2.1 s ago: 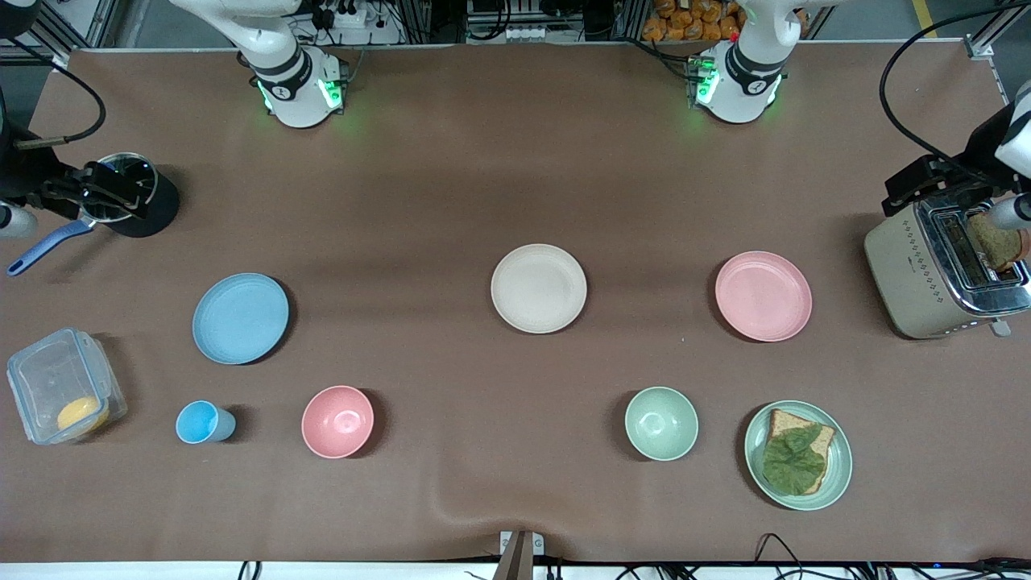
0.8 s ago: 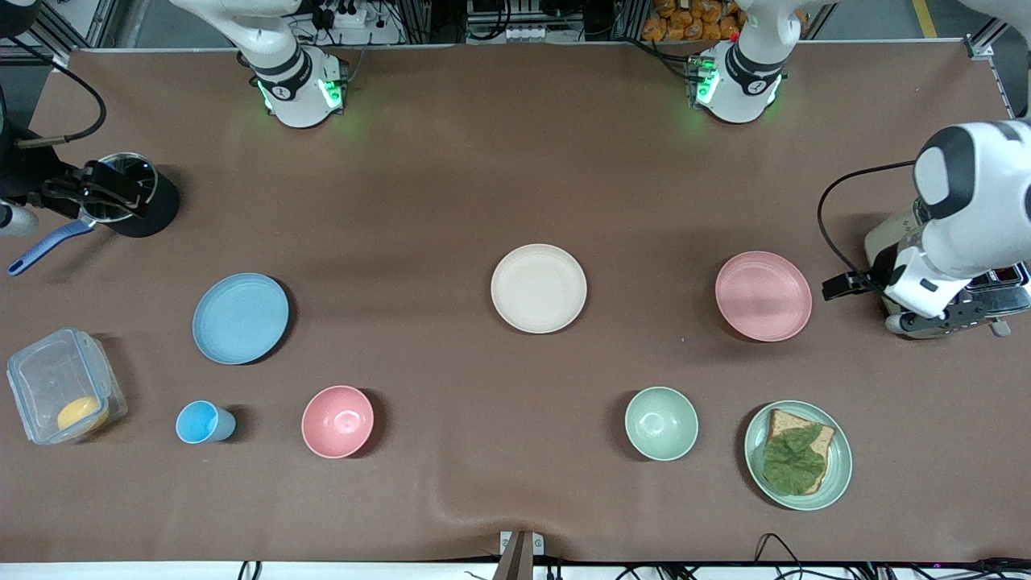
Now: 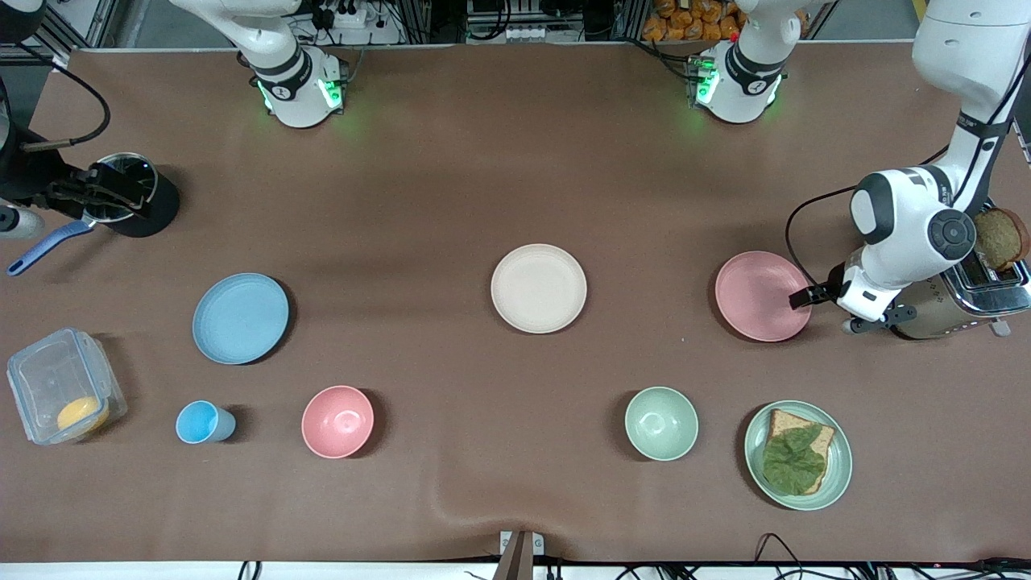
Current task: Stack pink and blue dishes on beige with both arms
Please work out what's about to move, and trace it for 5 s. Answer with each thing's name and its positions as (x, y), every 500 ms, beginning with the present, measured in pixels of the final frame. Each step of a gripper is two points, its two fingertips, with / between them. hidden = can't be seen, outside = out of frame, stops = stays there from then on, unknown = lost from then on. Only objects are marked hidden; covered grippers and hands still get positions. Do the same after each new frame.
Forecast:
pink plate: (764, 296) (764, 296) (767, 317) (698, 315) (596, 288) (556, 275) (545, 280) (541, 283) stops
blue plate: (240, 317) (240, 317) (240, 317) (240, 317) (240, 317) (240, 317) (240, 317) (240, 317) (241, 317) (248, 316) (265, 306)
robot's left gripper: (794, 306)/(831, 296) (795, 303)/(814, 298) (809, 307)/(812, 307) (749, 305)/(751, 304) (629, 269)/(631, 269) (596, 262)/(598, 261) (587, 265)/(589, 264) (585, 268)/(587, 267) (584, 270)/(585, 269) (576, 275)/(590, 270) (627, 308)/(668, 290)
robot's right gripper: (86, 213)/(147, 213) (115, 249)/(168, 253) (128, 262)/(178, 267) (141, 285)/(187, 292) (155, 295)/(199, 302) (165, 313)/(204, 319) (171, 323)/(210, 327) (187, 316)/(223, 319) (202, 316)/(212, 317) (199, 309)/(201, 309) (216, 298)/(218, 298)

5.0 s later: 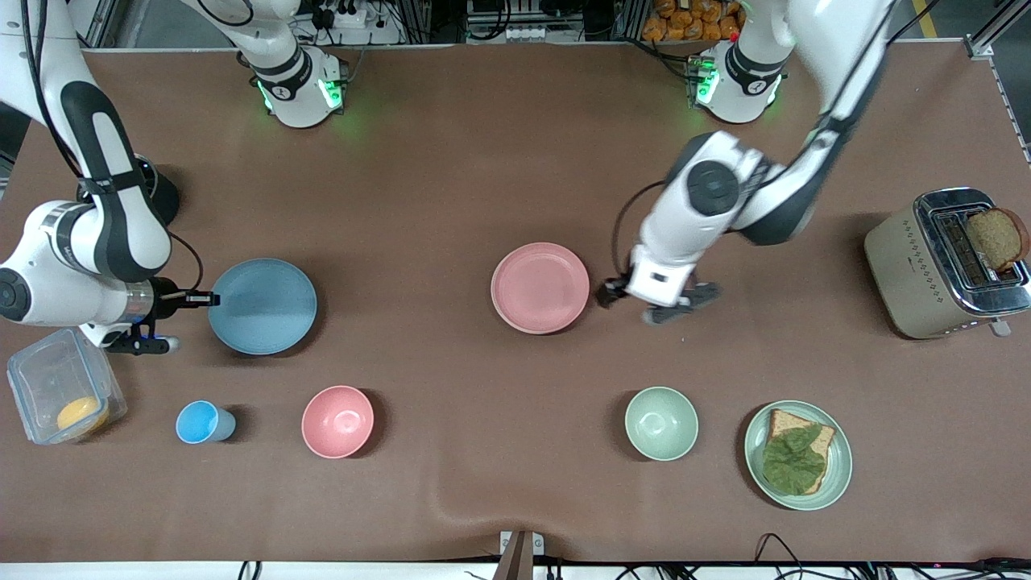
blue plate: (263, 306) (312, 303) (387, 300) (439, 293) (506, 293) (522, 288) (536, 282) stops
robot's left gripper: (612, 305)/(651, 288) (744, 299)/(792, 274) (838, 276)/(896, 254) (879, 251)/(940, 234) (881, 252)/(941, 234) (889, 252)/(948, 235) (884, 253)/(943, 237) (884, 252)/(944, 236) (875, 243)/(937, 228) (862, 237)/(925, 226) (867, 230)/(932, 220)
robot's right gripper: (214, 299)/(216, 299) (260, 292)/(262, 292) (343, 281)/(344, 281) (394, 274)/(396, 274) (465, 270)/(466, 271) (495, 257)/(496, 257) (496, 256)/(498, 257) (488, 256)/(505, 265) (395, 261)/(433, 275) (279, 262)/(321, 266) (183, 235)/(236, 229)

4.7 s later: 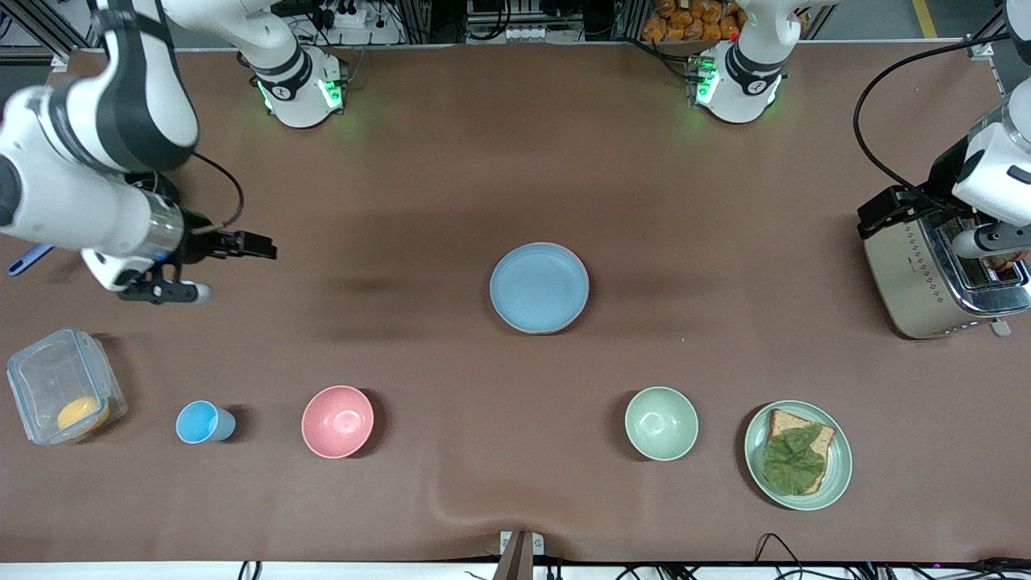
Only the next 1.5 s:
robot's right gripper: (230, 253)/(275, 254) (147, 222)/(206, 209) (116, 214)/(180, 198) (114, 214)/(179, 199)

